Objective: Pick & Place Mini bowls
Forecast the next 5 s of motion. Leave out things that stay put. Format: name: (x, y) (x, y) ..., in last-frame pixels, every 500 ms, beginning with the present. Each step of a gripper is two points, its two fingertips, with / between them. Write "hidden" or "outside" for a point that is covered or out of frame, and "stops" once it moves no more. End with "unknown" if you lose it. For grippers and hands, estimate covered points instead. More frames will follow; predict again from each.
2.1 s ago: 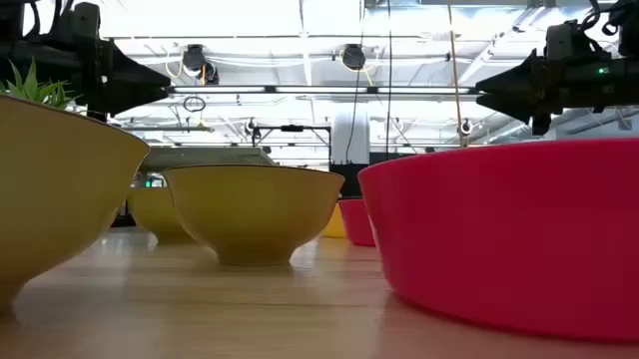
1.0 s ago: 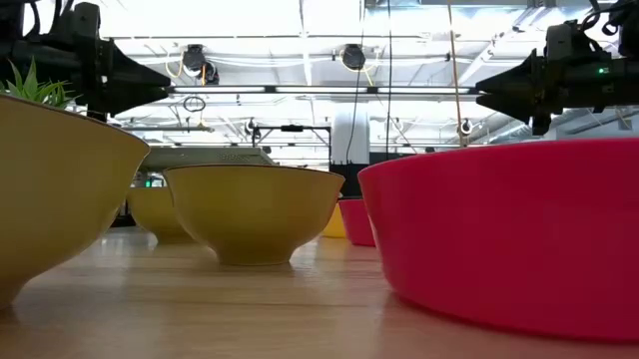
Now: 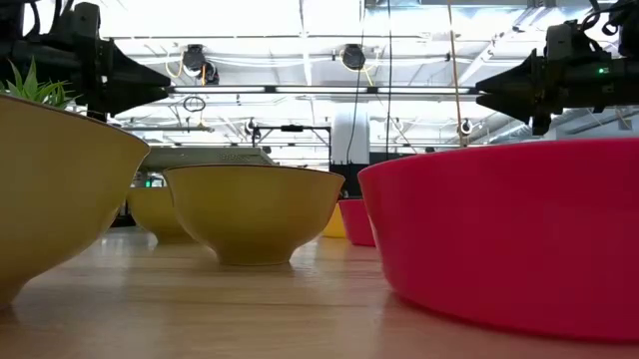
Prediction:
robot's left gripper: (169, 90)/(170, 79) (169, 90)/(170, 79) (169, 90)/(170, 79) (169, 90)/(170, 79) (169, 90)/(170, 79) (169, 89)/(170, 78) (170, 75)/(168, 63) outside (240, 21)/(234, 11) (203, 132)/(187, 116) (199, 191)/(181, 191)

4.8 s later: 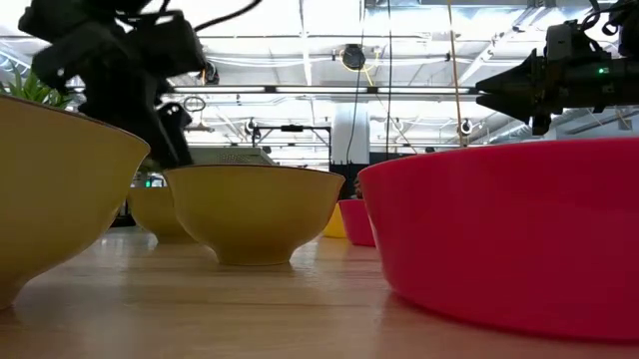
yellow ceramic bowl: (179, 213) (179, 213) (178, 214) (197, 177) (217, 139) (237, 102) (190, 121) (155, 135) (148, 138) stops
robot's left gripper: (195, 178)/(174, 171) (200, 190)/(185, 192) (193, 222)/(177, 231) (195, 216)/(194, 216) (256, 115)/(256, 115) (244, 109)/(245, 110) (193, 138)/(193, 138) (167, 142)/(168, 143) stops

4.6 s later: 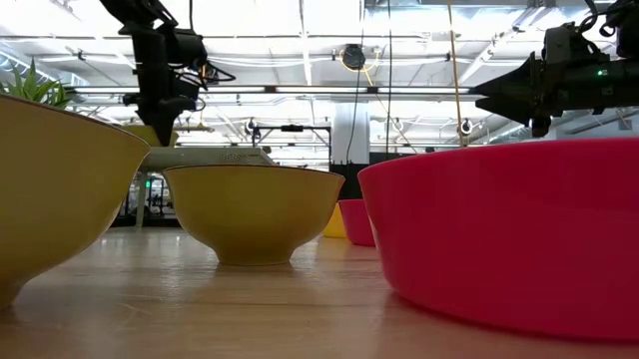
robot's left gripper: (162, 144)/(166, 145) (163, 141)/(167, 143) (161, 122)/(165, 123) (178, 109)/(182, 104) (182, 43)/(180, 30) outside outside outside outside outside outside

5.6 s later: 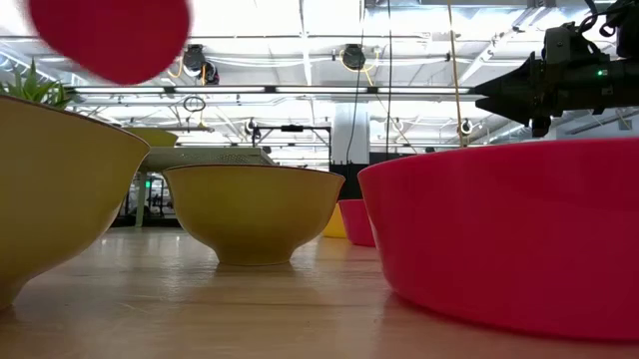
red plastic bowl: (109, 20) (237, 90) (214, 118) (168, 118) (168, 122) (169, 127) (171, 132) stops
robot's left gripper: outside (245, 86)/(245, 86) (222, 116)/(222, 116) (178, 117)/(178, 117) (174, 122)/(174, 122) (183, 122)/(183, 122) (184, 131)/(184, 131) (182, 131)/(184, 132) (194, 113)/(202, 113) (247, 72)/(248, 71) (238, 67)/(231, 57)

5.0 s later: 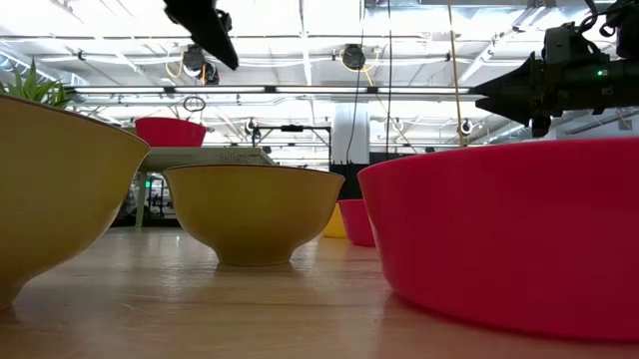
yellow ceramic bowl: (254, 212) (254, 212) (257, 210) (261, 208) (266, 205) (274, 182) (279, 118) (265, 50) (218, 56) (174, 71) (147, 100)
robot's left gripper: (238, 67)/(231, 57) (244, 93)/(241, 75) (199, 140)/(162, 140) (203, 136)/(150, 152) (210, 197)/(182, 213) (225, 197)/(223, 198) (278, 107)/(277, 107) (271, 4)/(271, 4) (223, 40)/(223, 41) (183, 71)/(184, 71) (164, 95)/(165, 95)

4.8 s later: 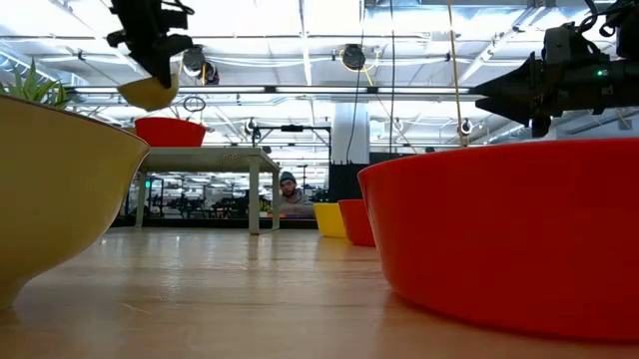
yellow ceramic bowl: (149, 92) (144, 112) (141, 119) (141, 124) (143, 125) (145, 126) (147, 127) (146, 129) stops
robot's left gripper: (169, 87)/(169, 87) (169, 113)/(169, 114) (164, 118)/(164, 118) (159, 120)/(159, 120) (161, 121)/(161, 121) (161, 121)/(161, 121) (165, 122)/(165, 122) (165, 122)/(165, 122) (165, 128)/(165, 128) stops

